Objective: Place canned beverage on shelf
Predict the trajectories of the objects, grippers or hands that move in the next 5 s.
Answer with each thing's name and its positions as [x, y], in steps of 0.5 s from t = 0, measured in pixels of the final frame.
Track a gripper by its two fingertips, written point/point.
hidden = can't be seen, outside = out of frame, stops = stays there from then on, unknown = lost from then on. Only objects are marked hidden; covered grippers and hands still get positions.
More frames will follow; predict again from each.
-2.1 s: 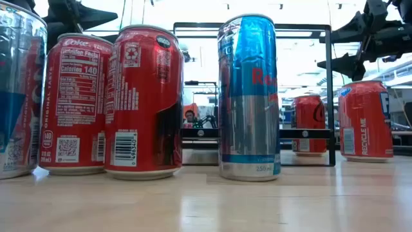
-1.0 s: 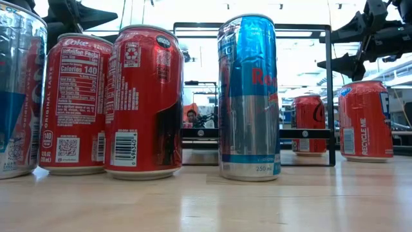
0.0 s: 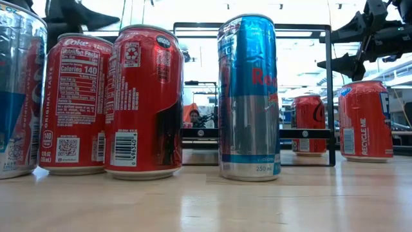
robot's left gripper: [124, 39]/[122, 22] [124, 45]/[124, 26] [123, 39]/[119, 16] [116, 48]/[114, 25] [129, 36]/[130, 13] [140, 34]/[146, 11] [152, 57]/[161, 37] [154, 89]/[161, 75] [152, 96]/[154, 89] [143, 112]/[142, 109] [140, 114]/[145, 110]
robot's right gripper: [319, 42]/[317, 66] [319, 42]/[317, 65] [318, 21]/[317, 47] [316, 18]/[313, 46] [286, 35]/[294, 56] [275, 45]/[285, 61] [281, 51]/[288, 65] [283, 49]/[287, 62] stops

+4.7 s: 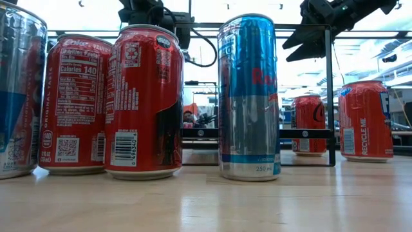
red Coca-Cola Zero can: hidden hidden hidden [200, 100] [207, 102] [204, 110] [201, 105] [200, 96] [202, 92] [204, 87] [205, 85]
robot's left gripper: [141, 114]/[141, 111] [144, 107]/[154, 102] [180, 89]/[195, 82] [191, 96]/[206, 92] [200, 92]/[214, 87] [197, 102]/[211, 99] [189, 100]/[205, 92] [188, 87]/[211, 77] [189, 78]/[222, 70] [187, 75]/[223, 68] [182, 76]/[219, 71]
robot's right gripper: [282, 48]/[286, 61] [282, 48]/[286, 61] [278, 45]/[285, 58] [280, 49]/[287, 60] [278, 48]/[285, 59] [276, 48]/[283, 59] [277, 49]/[284, 59] [278, 46]/[285, 56] [281, 40]/[286, 50] [281, 38]/[285, 49] [280, 35]/[283, 47]

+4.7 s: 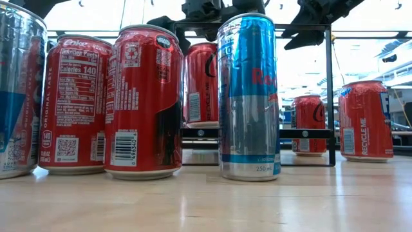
red Coca-Cola Zero can: [308, 126] [308, 126] [308, 126] [308, 126] [308, 126] [308, 126] [309, 126] [309, 126] [310, 126] [305, 112] [296, 88]
robot's left gripper: [187, 76]/[224, 69] [181, 78]/[218, 72] [186, 81]/[228, 72] [190, 77]/[233, 66] [206, 63]/[243, 46] [202, 52]/[228, 35] [193, 29]/[205, 19] [204, 37]/[208, 30] [193, 38]/[197, 30] [195, 34]/[202, 23] [205, 24]/[217, 5]
robot's right gripper: [281, 36]/[284, 49] [280, 35]/[283, 47] [280, 34]/[283, 47] [280, 35]/[283, 47] [293, 52]/[292, 66] [303, 77]/[298, 90] [294, 96]/[291, 104] [304, 108]/[302, 117] [305, 114]/[302, 120] [302, 96]/[300, 106] [294, 46]/[284, 66]

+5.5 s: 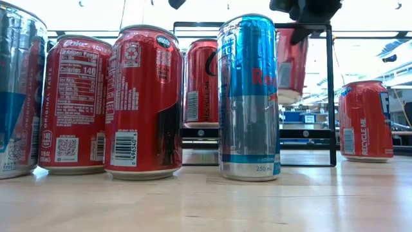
red Coca-Cola Zero can: [287, 65] [270, 75] [263, 81] [263, 83] stops
robot's left gripper: outside outside [178, 7]/outside stops
robot's right gripper: [290, 41]/[277, 64] [269, 52]/[261, 74] [266, 61]/[255, 81] [266, 57]/[253, 82] [266, 57]/[254, 82] [259, 58]/[257, 84] [259, 54]/[258, 83] [254, 46]/[254, 78] [250, 35]/[253, 68] [250, 65]/[257, 83] [256, 81]/[259, 99]

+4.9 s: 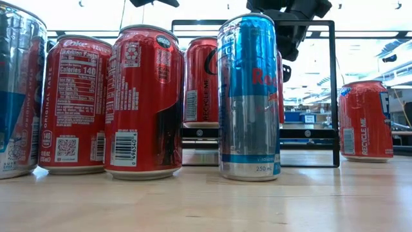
robot's left gripper: [178, 6]/outside [177, 7]/outside [139, 27]/[142, 3] [134, 62]/[133, 49] [111, 85]/[112, 75] [120, 92]/[118, 82] [118, 114]/[112, 109] [118, 117]/[114, 112] [153, 87]/[159, 73] [199, 80]/[207, 66] [204, 95]/[208, 85]
robot's right gripper: [254, 79]/[258, 98] [261, 84]/[263, 102] [260, 55]/[262, 74] [273, 21]/[274, 43] [278, 19]/[280, 41] stops

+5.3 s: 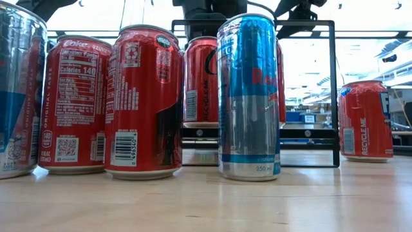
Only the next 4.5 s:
robot's left gripper: [207, 94]/[210, 84] [207, 94]/[209, 83] [208, 94]/[211, 81] [208, 94]/[211, 79] [214, 85]/[217, 69] [213, 54]/[217, 37] [210, 1]/outside [209, 4]/outside [176, 18]/[186, 1] [168, 14]/outside
robot's right gripper: [275, 16]/[277, 39] [275, 16]/[276, 39] [274, 15]/[276, 38] [274, 15]/[276, 38] [276, 14]/[277, 37] [293, 5]/[291, 29] [341, 29]/[326, 55] [348, 65]/[343, 83] [359, 89]/[358, 99] [376, 115]/[371, 124]

